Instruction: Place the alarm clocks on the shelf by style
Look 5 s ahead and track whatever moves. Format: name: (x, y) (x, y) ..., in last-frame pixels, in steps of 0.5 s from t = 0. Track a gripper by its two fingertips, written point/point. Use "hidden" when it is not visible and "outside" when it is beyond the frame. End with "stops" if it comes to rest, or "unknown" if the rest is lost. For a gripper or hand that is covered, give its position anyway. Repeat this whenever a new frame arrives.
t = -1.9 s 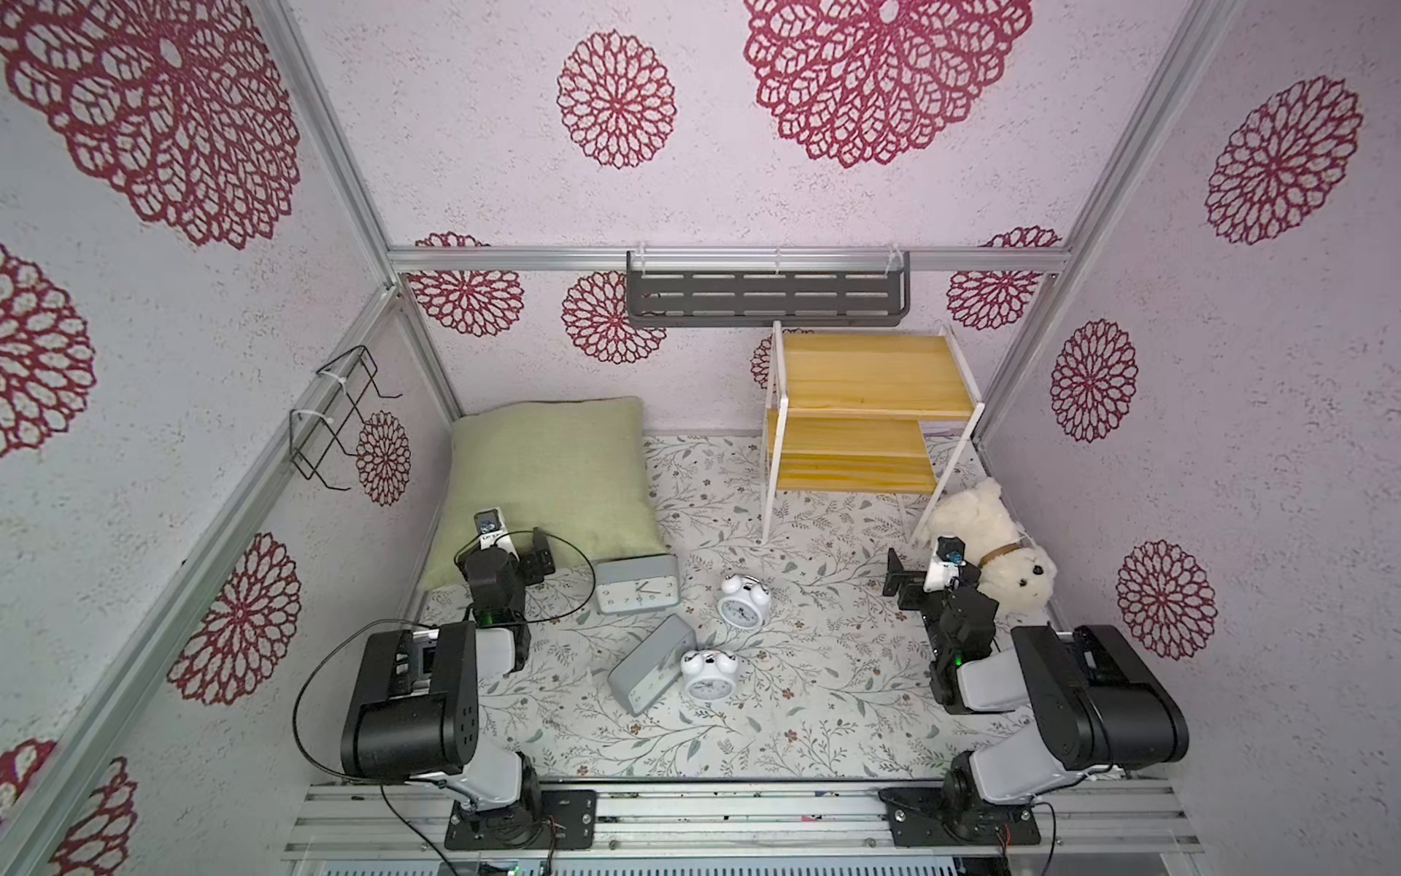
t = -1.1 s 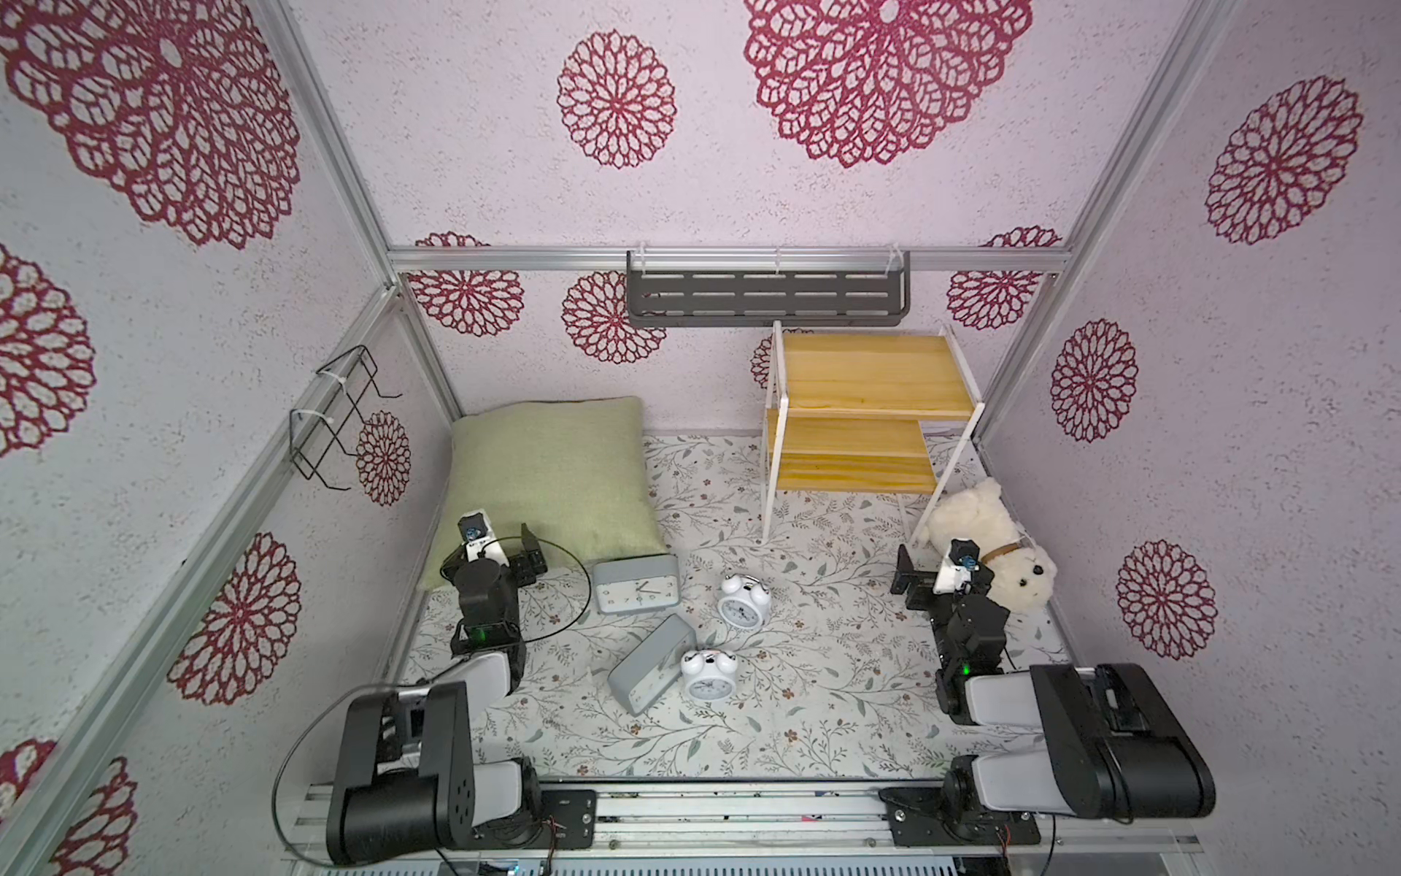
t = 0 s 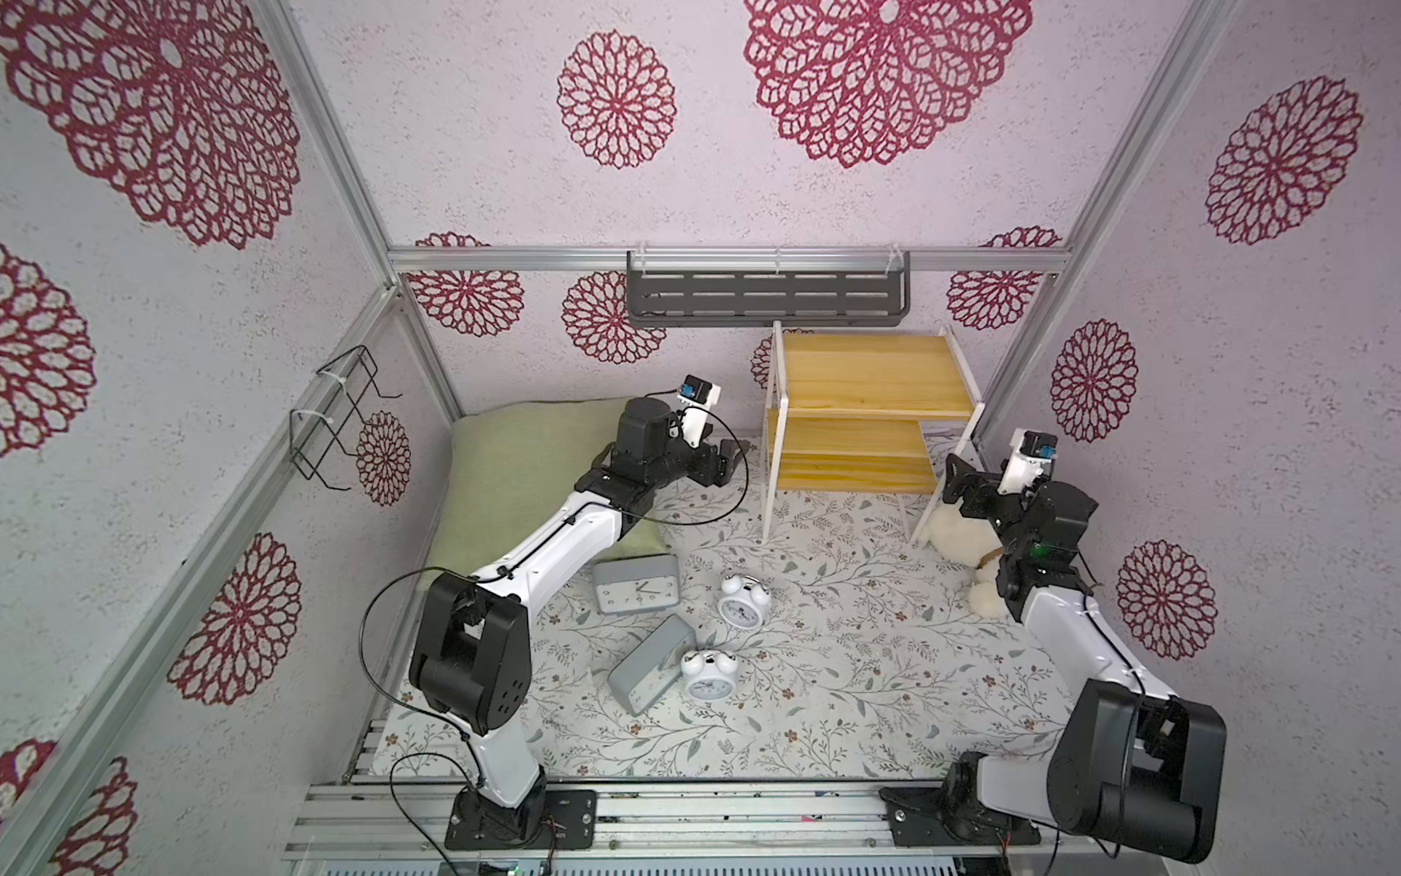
wooden shelf with white frame: (865, 420) (865, 420) (866, 420) (862, 418) (824, 431) (782, 446) (763, 452) stops
robot's left gripper: (711, 429)/(747, 447) (755, 434)/(784, 453) (775, 436)/(791, 445) (790, 439)/(793, 442) (739, 453)/(744, 457) (690, 473)/(695, 477) (670, 479)/(677, 483) (644, 478)/(668, 487) (652, 484)/(673, 494) (658, 490)/(678, 502) (607, 499)/(654, 524)
robot's right gripper: (952, 457)/(1005, 462) (952, 441)/(1002, 443) (946, 442)/(980, 440) (949, 436)/(956, 435) (904, 456)/(910, 454) (862, 477)/(869, 475) (842, 482)/(849, 480) (835, 500)/(853, 494) (838, 501)/(858, 494) (844, 499)/(869, 493) (851, 497)/(900, 486)

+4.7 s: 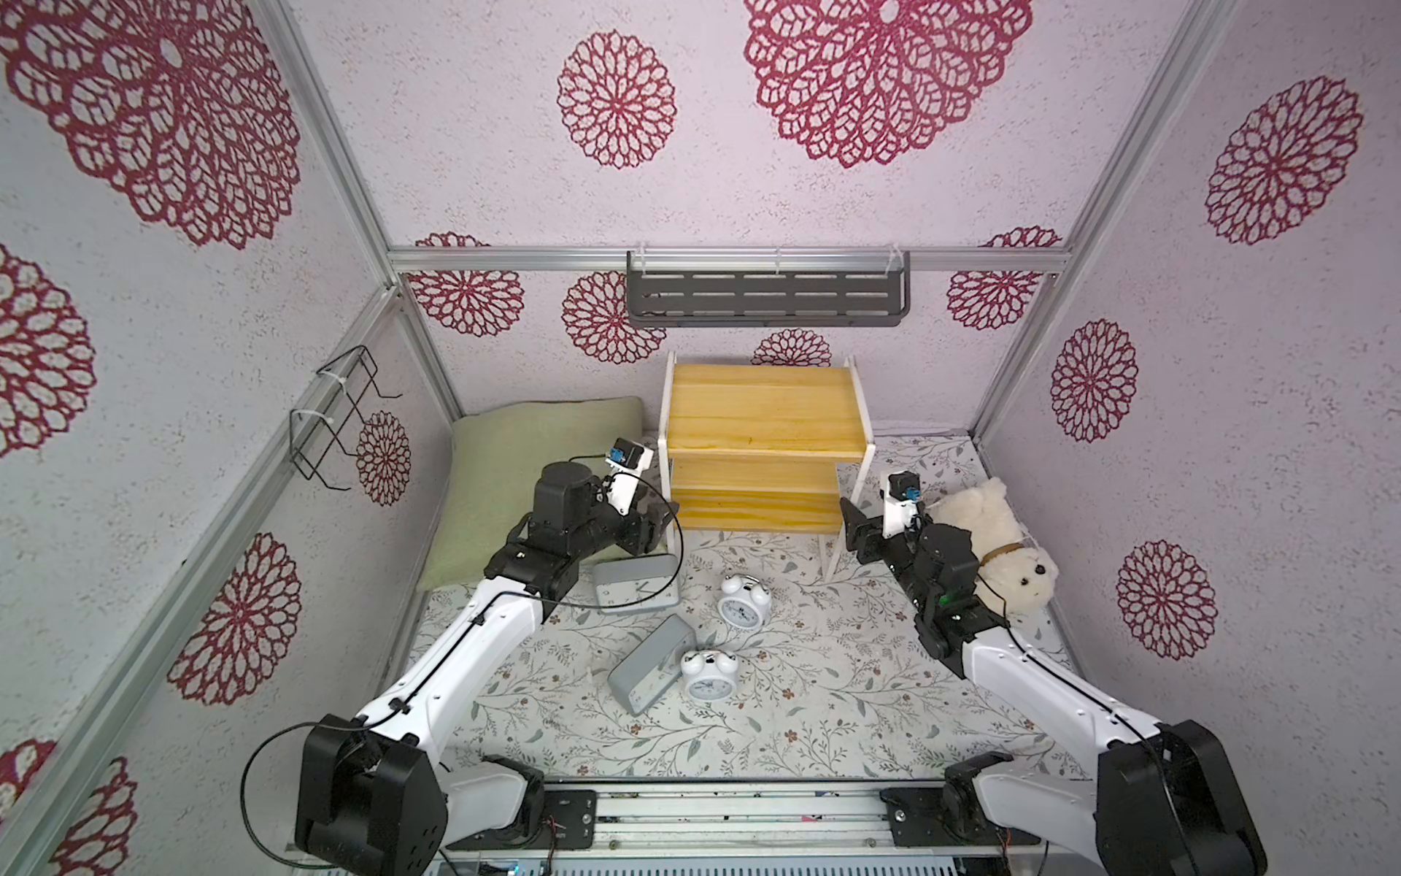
gray rectangular alarm clock: (637, 585) (637, 585) (637, 585) (637, 585) (641, 581) (647, 591) (637, 594) (628, 579) (669, 570) (725, 569) (742, 564)
robot's left gripper: (645, 491)/(675, 507) (590, 512)/(637, 543) (586, 546)/(620, 581) (591, 561)/(619, 595) (595, 563)/(615, 590) (605, 573)/(618, 594) (596, 587)/(609, 610) (576, 557)/(591, 584) (618, 548)/(629, 579) (678, 537)/(683, 568) (697, 530)/(701, 562)
robot's right gripper: (844, 500)/(881, 491) (858, 499)/(910, 488) (862, 516)/(915, 503) (866, 516)/(921, 504) (867, 516)/(922, 505) (871, 519)/(928, 510) (873, 519)/(931, 510) (859, 524)/(913, 508) (811, 566)/(844, 522) (792, 594)/(805, 535) (782, 597)/(792, 543)

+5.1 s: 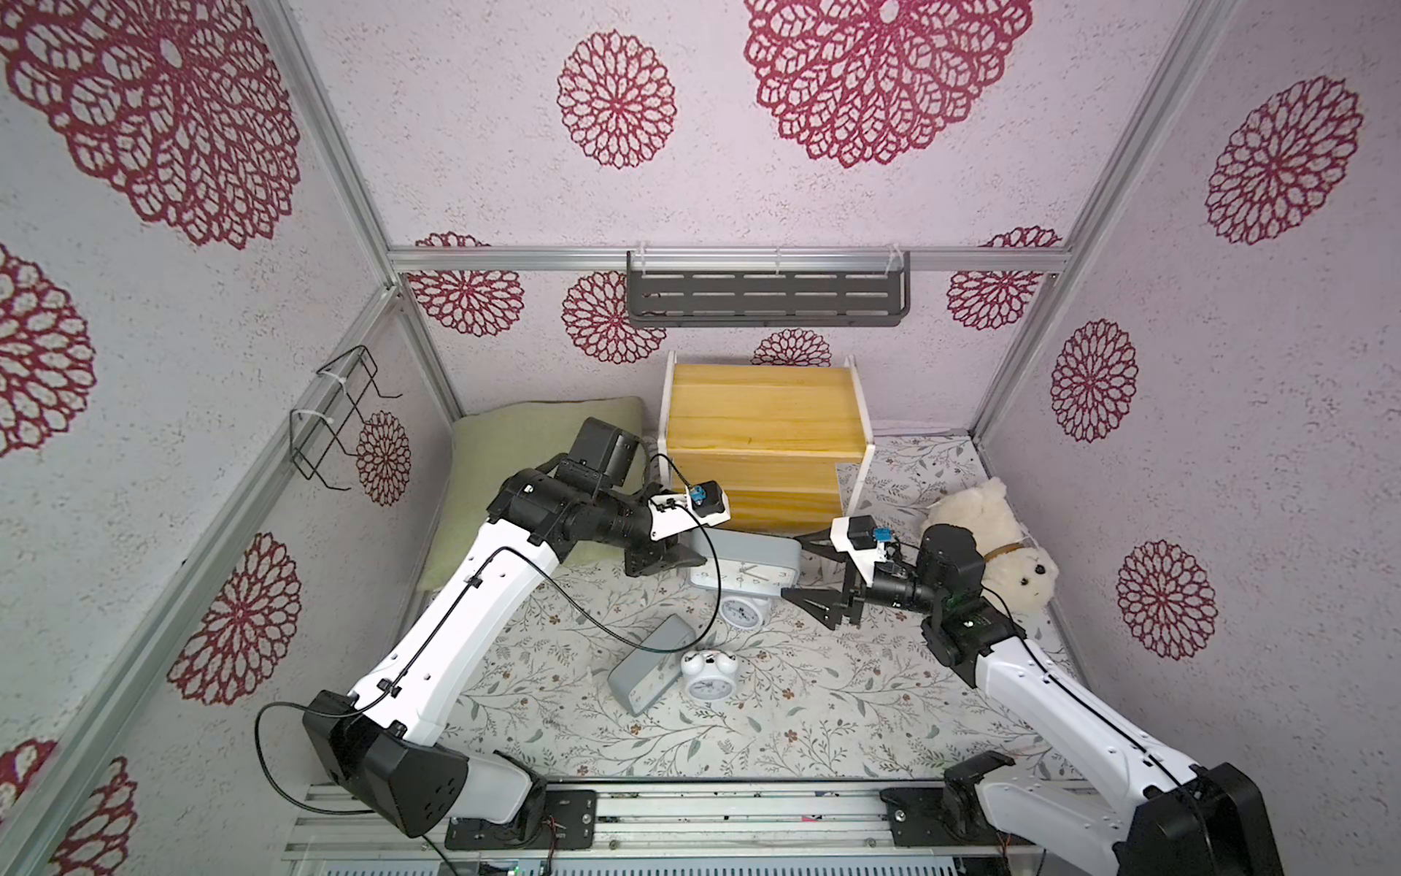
gray rectangular alarm clock: (744, 563) (749, 556) (769, 557) (805, 569) (848, 568) (888, 559) (909, 540) (905, 518) (884, 494) (859, 480) (828, 473)
robot's left gripper: (698, 531)/(702, 562) (701, 525)/(705, 556) (689, 488)/(712, 549) (627, 463)/(680, 503) (614, 466)/(669, 493) (627, 465)/(675, 486) (640, 470)/(674, 484) (661, 475)/(673, 480) stops
robot's right gripper: (782, 593)/(792, 543) (784, 573)/(791, 548) (800, 576)/(811, 553) (833, 596)/(850, 578) (869, 604)/(892, 594) (902, 582)/(929, 575) (930, 571)/(961, 567) (931, 524)/(961, 521) (910, 504)/(932, 495) (883, 496)/(896, 481) (863, 475)/(871, 457)

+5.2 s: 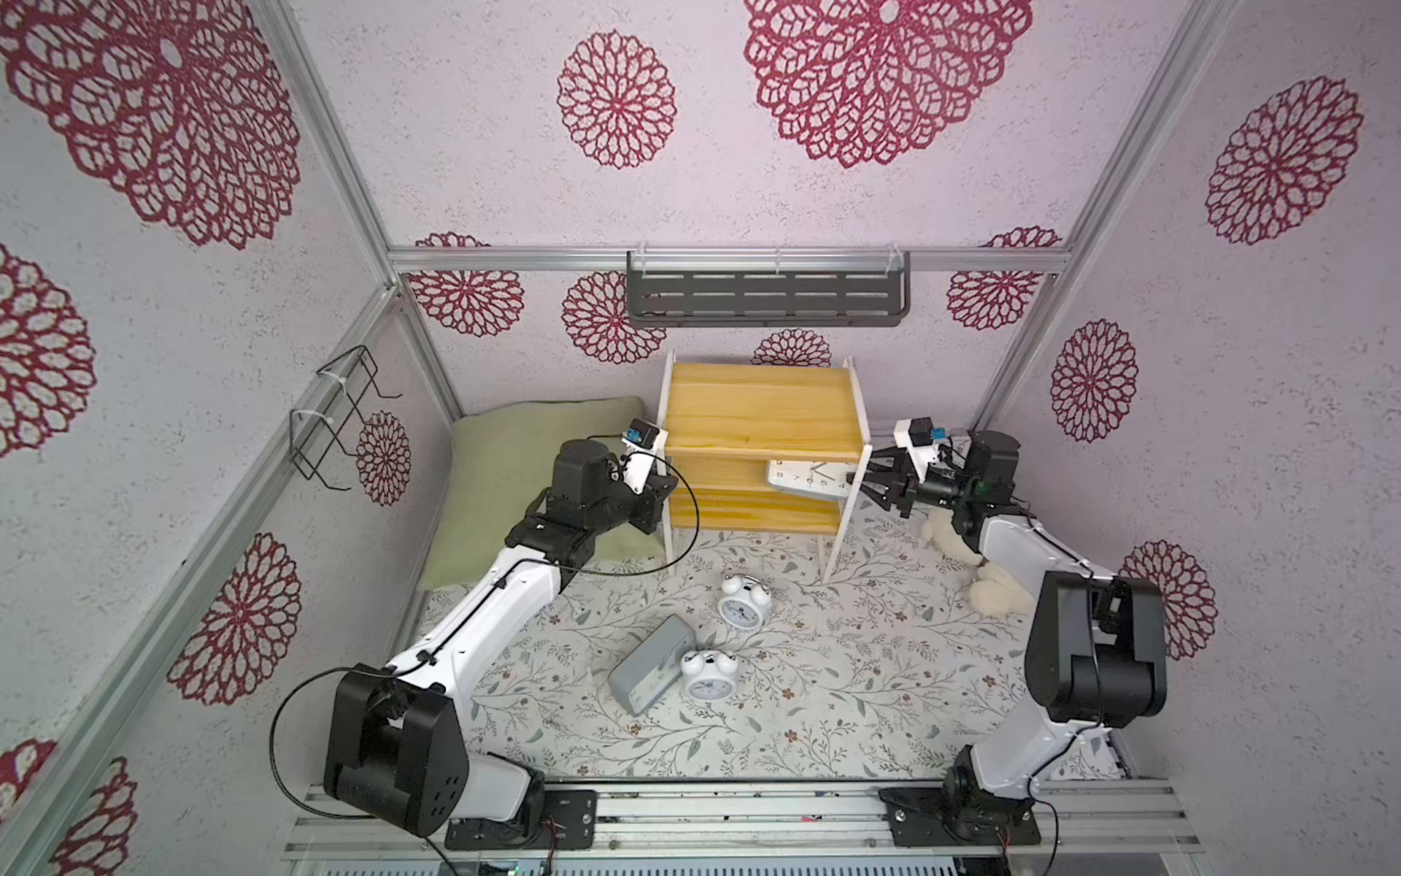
robot's left gripper: (668, 479)/(674, 483) (669, 481)/(676, 485) (669, 481)/(676, 485) (668, 482)/(678, 487) (669, 484)/(682, 491) (668, 485)/(685, 494) (667, 485)/(686, 495) (666, 488)/(687, 499) (648, 505)/(678, 521) (628, 529)/(660, 550) (632, 597)/(667, 624)
robot's right gripper: (850, 475)/(856, 458) (832, 477)/(836, 459) (832, 486)/(835, 468) (832, 490)/(834, 471) (832, 491)/(834, 471) (830, 490)/(834, 463) (830, 489)/(838, 457) (829, 494)/(838, 460) (848, 493)/(864, 455) (873, 509)/(908, 479) (880, 554)/(922, 532)

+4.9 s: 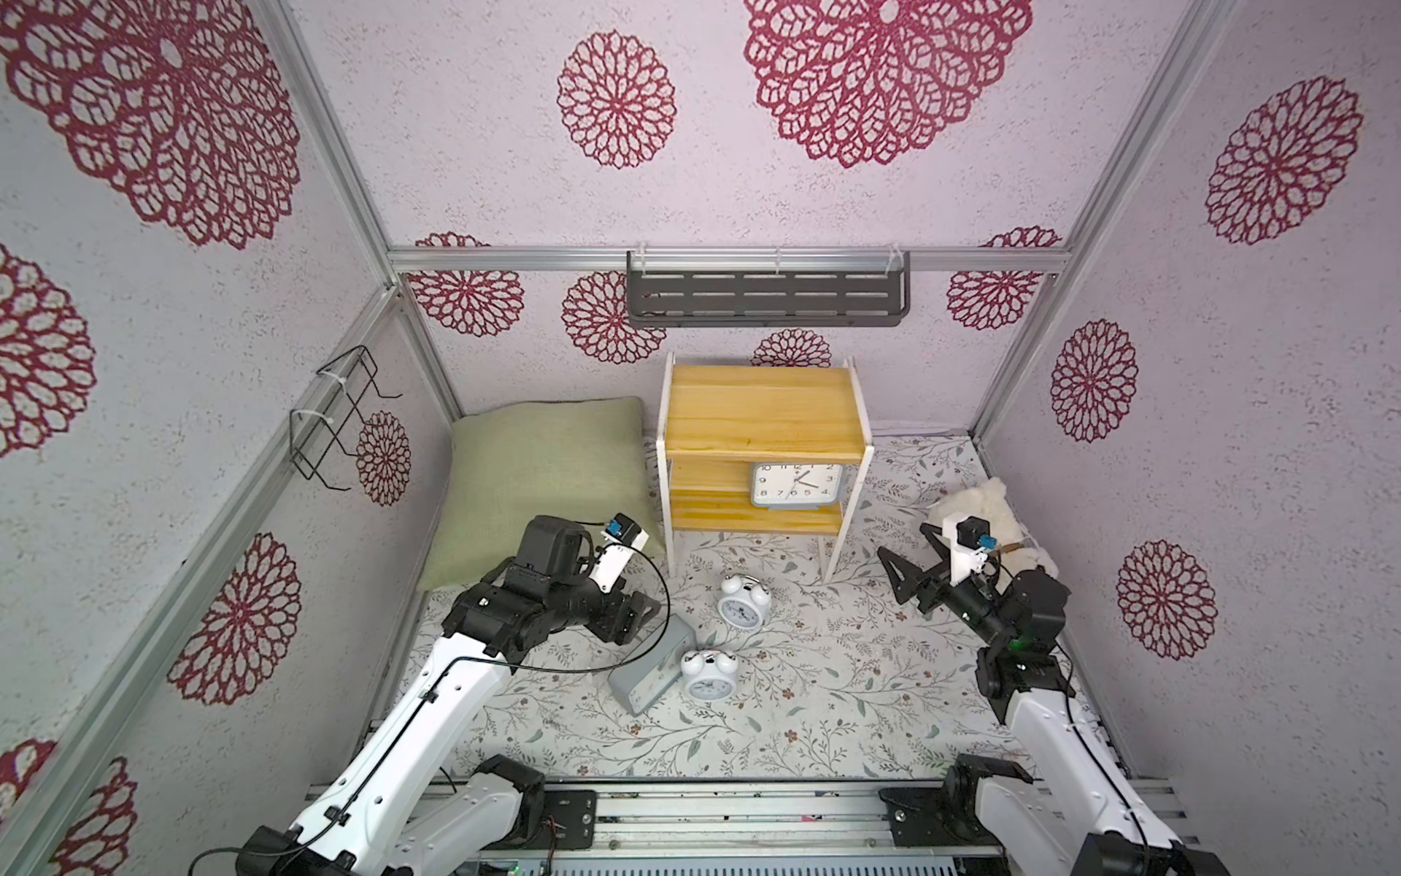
gray rectangular alarm clock: (652, 664) (652, 664) (652, 664) (652, 664) (649, 656) (644, 633) (669, 602) (704, 595) (716, 593) (720, 590) (747, 567)
robot's left gripper: (624, 585)/(658, 610) (638, 615)/(671, 640) (645, 628)/(676, 656) (647, 636)/(670, 658) (650, 639)/(667, 660) (642, 612)/(658, 637) (668, 570)/(682, 596) (712, 567)/(722, 596) (721, 568)/(729, 597) (722, 570)/(730, 601) (663, 487)/(706, 538)
robot's right gripper: (879, 549)/(920, 527) (884, 552)/(927, 533) (883, 552)/(926, 533) (883, 553)/(926, 533) (883, 553)/(926, 534) (877, 557)/(918, 534) (821, 598)/(840, 549) (776, 612)/(782, 557) (756, 612)/(760, 560) (756, 601)/(758, 577) (782, 575)/(790, 553)

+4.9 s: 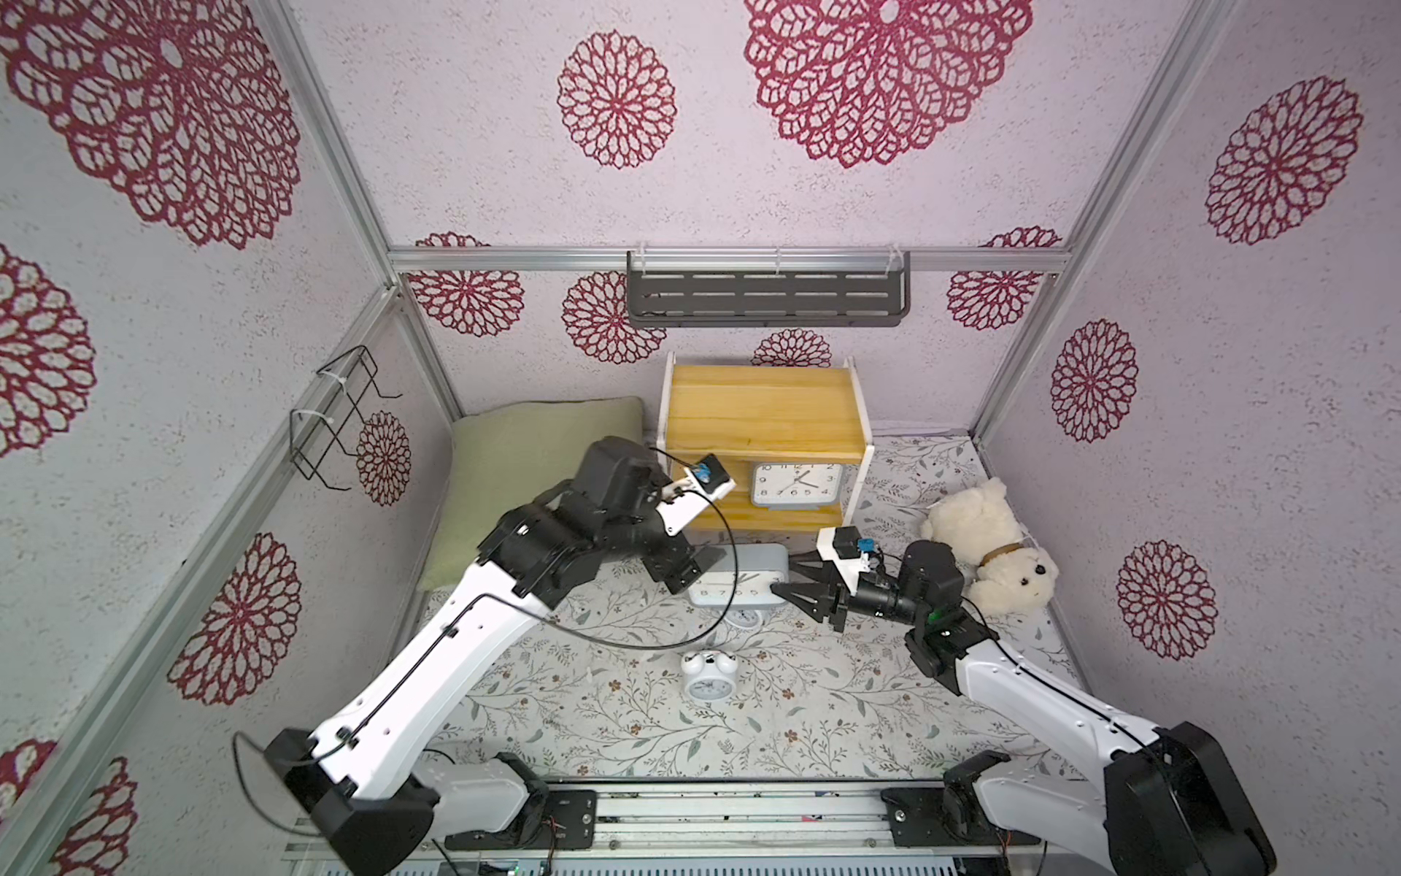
gray rectangular alarm clock: (738, 576) (775, 540) (773, 545) (771, 550) (771, 554) (744, 558) (679, 572) (611, 558) (599, 504) (609, 466) (634, 462)
robot's left gripper: (683, 500)/(721, 555) (682, 496)/(715, 548) (705, 510)/(723, 557) (719, 532)/(727, 568) (722, 539)/(727, 566) (698, 545)/(709, 570) (642, 554)/(658, 579) (587, 542)/(608, 566) (562, 492)/(587, 509) (582, 462)/(604, 476) (599, 455)/(618, 469)
robot's right gripper: (774, 585)/(780, 562) (816, 549)/(824, 527) (816, 554)/(820, 529) (814, 561)/(816, 537) (812, 565)/(814, 541) (812, 559)/(829, 509) (830, 529)/(869, 491) (847, 515)/(894, 487) (850, 508)/(895, 486) (848, 490)/(884, 471) (850, 481)/(875, 468)

